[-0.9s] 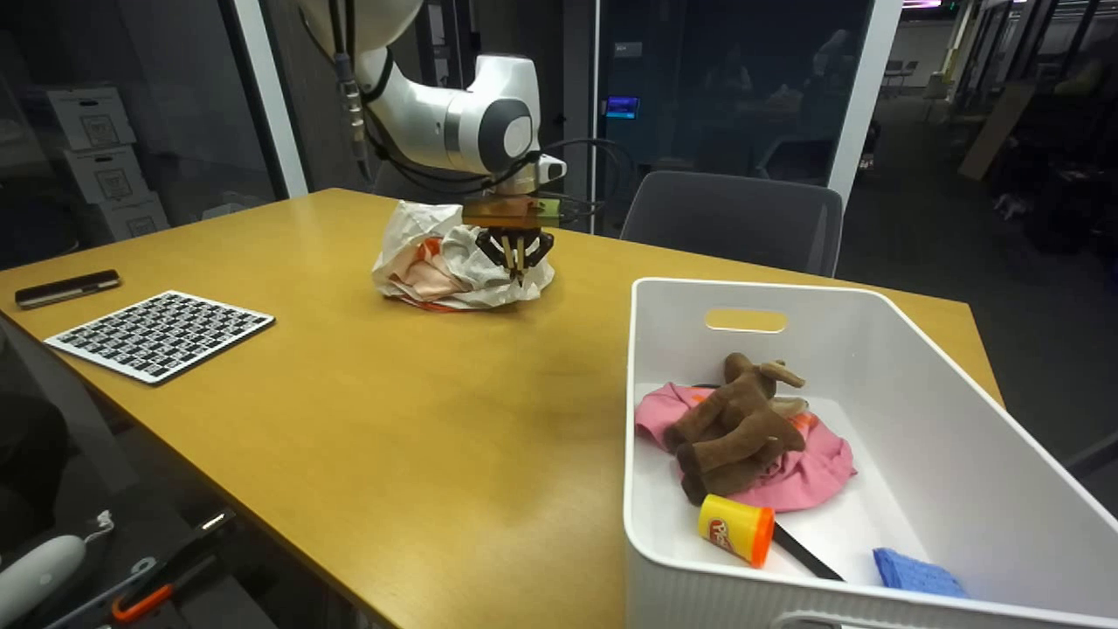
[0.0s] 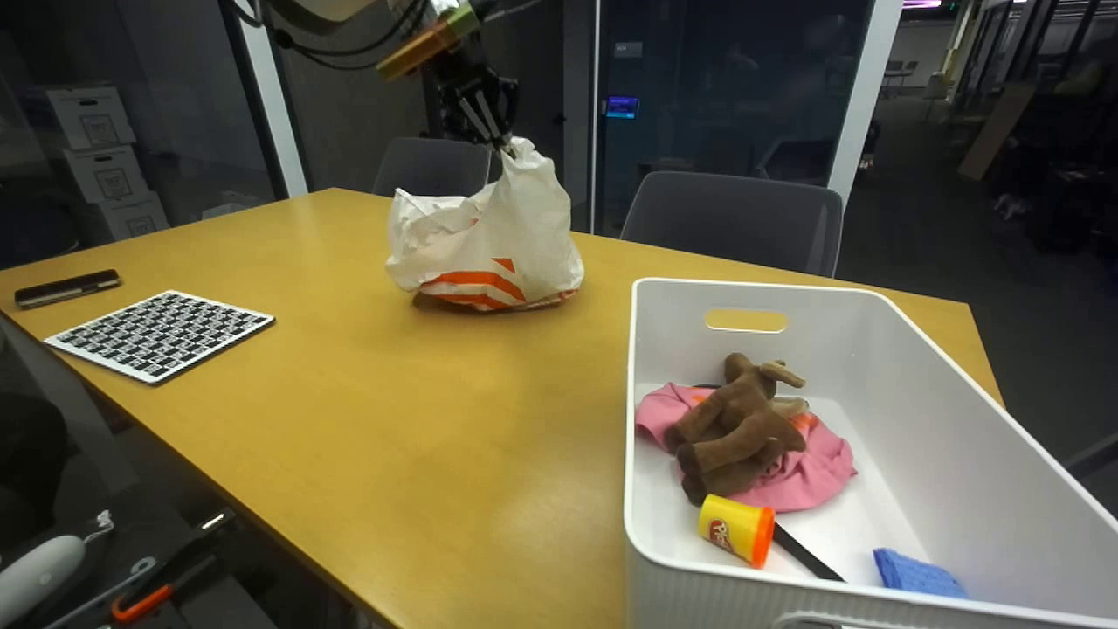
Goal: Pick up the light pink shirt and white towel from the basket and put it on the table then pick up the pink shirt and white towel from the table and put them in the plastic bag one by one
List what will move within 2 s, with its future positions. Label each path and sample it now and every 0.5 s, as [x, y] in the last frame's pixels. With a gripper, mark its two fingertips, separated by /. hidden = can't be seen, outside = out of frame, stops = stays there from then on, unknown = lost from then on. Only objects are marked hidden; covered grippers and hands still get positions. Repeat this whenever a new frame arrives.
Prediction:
white and orange plastic bag: [493, 241] [498, 251] [503, 261] stops
gripper: [514, 162]/[513, 163] [487, 104]/[485, 106] [506, 180]/[504, 180] [522, 189]/[497, 200] [494, 140]/[436, 162]

